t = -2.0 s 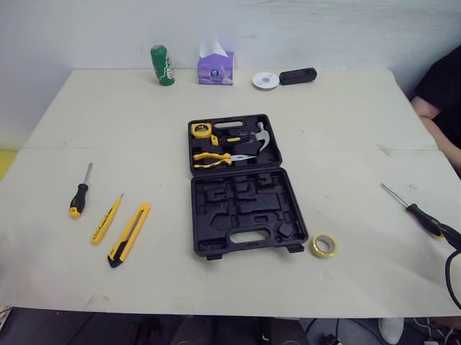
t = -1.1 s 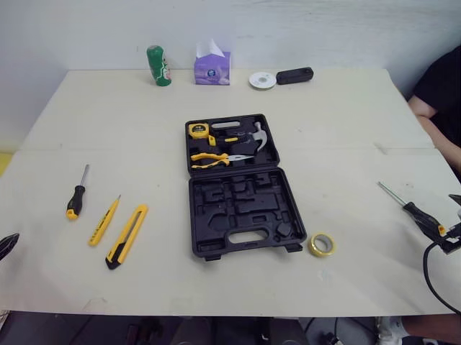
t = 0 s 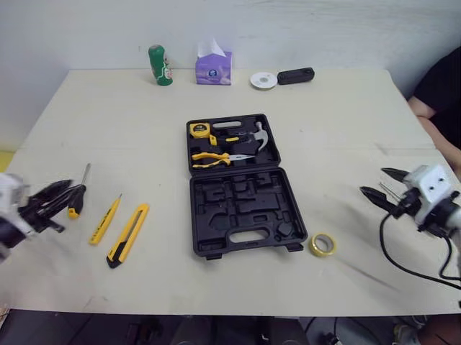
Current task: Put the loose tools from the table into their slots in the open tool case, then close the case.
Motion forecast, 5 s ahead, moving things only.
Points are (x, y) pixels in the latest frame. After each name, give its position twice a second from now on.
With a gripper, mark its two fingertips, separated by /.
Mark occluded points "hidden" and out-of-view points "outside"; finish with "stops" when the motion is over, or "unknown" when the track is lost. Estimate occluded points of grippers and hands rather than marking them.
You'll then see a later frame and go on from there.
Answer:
black plastic tool case: (241, 184) (243, 183) (242, 182) (240, 182) (239, 194) (238, 206) (238, 206) (239, 207) (240, 208) (238, 210) (236, 210)
left gripper: (73, 180)/(84, 186) (163, 179)/(165, 181) (184, 180)/(186, 182) (192, 174)/(192, 177) (190, 181)/(191, 184) (189, 189)/(189, 192) (162, 186)/(164, 191) (140, 184)/(143, 190) outside outside outside
right gripper: (381, 169)/(359, 188) (314, 166)/(312, 169) (288, 164)/(287, 167) (281, 164)/(280, 167) (282, 176)/(282, 179) (284, 188)/(283, 191) (308, 178)/(307, 182) (328, 170)/(326, 175) outside outside (460, 208)/(449, 224)

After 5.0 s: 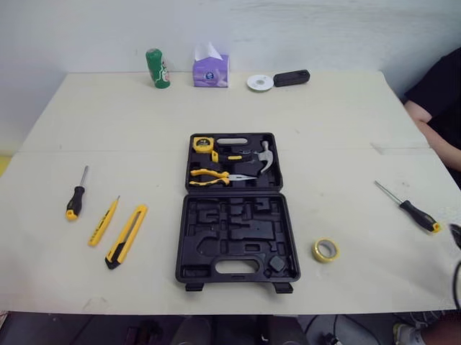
black and yellow flathead screwdriver: (76, 198) (75, 198) (74, 198) (77, 196) (81, 187) (110, 156) (206, 156) (232, 191) (226, 197) stops
black and yellow Phillips screwdriver: (413, 211) hidden hidden hidden hidden hidden (421, 216) (422, 216) hidden hidden hidden
left gripper: outside outside (83, 196)/(89, 199) (84, 197)/(89, 201) (82, 192)/(88, 196) (106, 165)/(115, 171) (194, 157)/(197, 171) (220, 186)/(219, 199) (214, 192)/(212, 204) stops
right gripper: (460, 208)/(449, 224) (392, 180)/(379, 210) (323, 152)/(309, 195) (295, 156)/(285, 204) (287, 161)/(279, 210) (304, 155)/(291, 199) (326, 153)/(311, 192) (321, 165)/(306, 203) (317, 171)/(302, 208) stops

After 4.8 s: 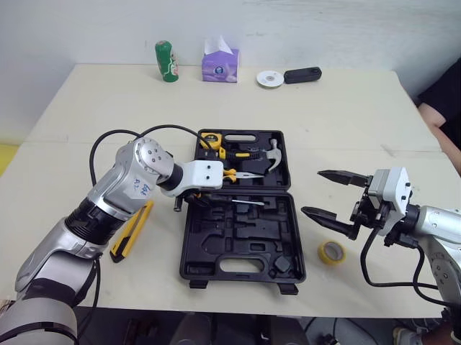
black plastic tool case: (243, 208) (243, 206) (240, 205) (238, 205) (239, 205) (239, 205) (239, 208) (237, 206) (236, 206) (234, 207) (232, 208)
black and yellow flathead screwdriver: (223, 198) (226, 197) (223, 198) (220, 199) (221, 199) (221, 200) (222, 203) (219, 203) (217, 203) (216, 203) (214, 205)
black and yellow Phillips screwdriver: hidden hidden hidden (421, 213) (422, 214) (422, 215) (418, 216) (417, 215) (415, 213) (413, 211) (408, 211)
yellow voltage tester pen: hidden hidden hidden hidden hidden hidden (116, 222) (109, 221) (107, 222) (107, 223) (104, 226)
yellow tape roll: (332, 253) (333, 253) (331, 252) (329, 251) (330, 251) (331, 252) (328, 252) (326, 252) (326, 251) stops
left gripper: (213, 194)/(212, 206) (216, 192)/(214, 205) (229, 174)/(228, 192) (241, 156)/(241, 180) (234, 184)/(233, 191) (233, 194)/(232, 198) (236, 199)/(235, 202) (236, 200)/(236, 203) (123, 181)/(140, 201) (30, 230)/(36, 234) (20, 245)/(24, 244)
right gripper: (317, 172)/(301, 208) (316, 175)/(300, 211) (317, 176)/(300, 212) (317, 176)/(300, 212) (316, 181)/(301, 218) (316, 183)/(301, 219) (316, 184)/(300, 218) (320, 180)/(302, 216) (422, 201)/(389, 226) outside outside

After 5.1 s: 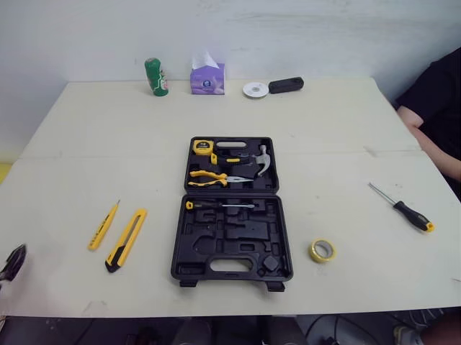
black and yellow Phillips screwdriver: (407, 211) (407, 210) (410, 209) (412, 207) (407, 204) (396, 200) (356, 189) (298, 182) (274, 196) (249, 210) (243, 212)
yellow voltage tester pen: (104, 226) (103, 228) hidden hidden (99, 230) (94, 232) (95, 230) (98, 227) hidden hidden hidden
left gripper: (22, 245)/(26, 244) (80, 199)/(101, 212) (164, 192)/(179, 222) (220, 204)/(222, 247) (234, 211)/(231, 260) (231, 211)/(228, 264) (221, 202)/(220, 251) (199, 196)/(203, 238) (182, 201)/(189, 240) (165, 207)/(175, 243) (162, 208)/(173, 243)
right gripper: outside (460, 223)/(451, 242) (455, 211)/(434, 228) (441, 207)/(415, 223) (424, 210)/(405, 223) (408, 206)/(394, 214) (368, 191)/(358, 203) (311, 181)/(307, 196) (286, 192)/(283, 206) (261, 203)/(260, 216) (255, 205)/(254, 218)

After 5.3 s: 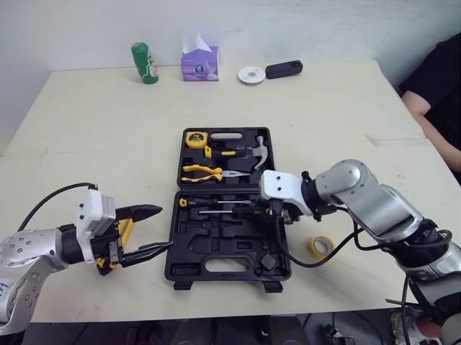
left gripper: (163, 208)/(174, 243) (165, 214)/(176, 247) (169, 211)/(179, 245) (171, 212)/(181, 246) (170, 213)/(181, 247) (170, 213)/(181, 247) (166, 212)/(178, 246) (160, 211)/(173, 243) outside outside (9, 235)/(12, 234)
right gripper: (254, 205)/(254, 218) (253, 196)/(255, 216) (240, 184)/(241, 202) (234, 207)/(233, 212) (232, 209)/(231, 213) (230, 209)/(230, 214) (242, 199)/(241, 207) (311, 192)/(306, 206) (436, 215)/(423, 231) outside (460, 194)/(432, 211)

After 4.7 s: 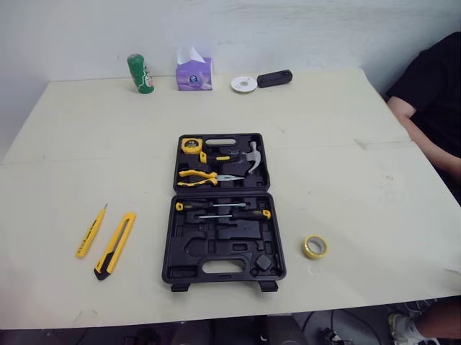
black and yellow flathead screwdriver: (205, 206) (202, 206) (202, 206) (205, 206) (206, 205) (207, 205) (208, 204) (207, 204) (207, 204) (210, 203) (213, 202)
yellow voltage tester pen: (91, 232) (89, 234) (89, 234) (90, 232) (92, 231) (94, 228) (96, 223) (145, 163) (206, 197) (205, 207) (203, 217)
left gripper: outside (9, 235)/(12, 234) (35, 219)/(67, 229) (64, 235)/(90, 246) (74, 233)/(93, 242) (83, 231)/(95, 238) (88, 229)/(97, 234) (138, 165)/(145, 176) (196, 190)/(197, 206) (196, 201)/(195, 215) (196, 211)/(194, 223)
right gripper: outside (460, 194)/(432, 211) (377, 160)/(352, 188) (287, 162)/(278, 213) (273, 174)/(268, 227) (265, 182)/(262, 235) (263, 183)/(261, 236) (292, 187)/(286, 234) (299, 197)/(294, 246) (296, 200)/(292, 248) (294, 203)/(290, 250)

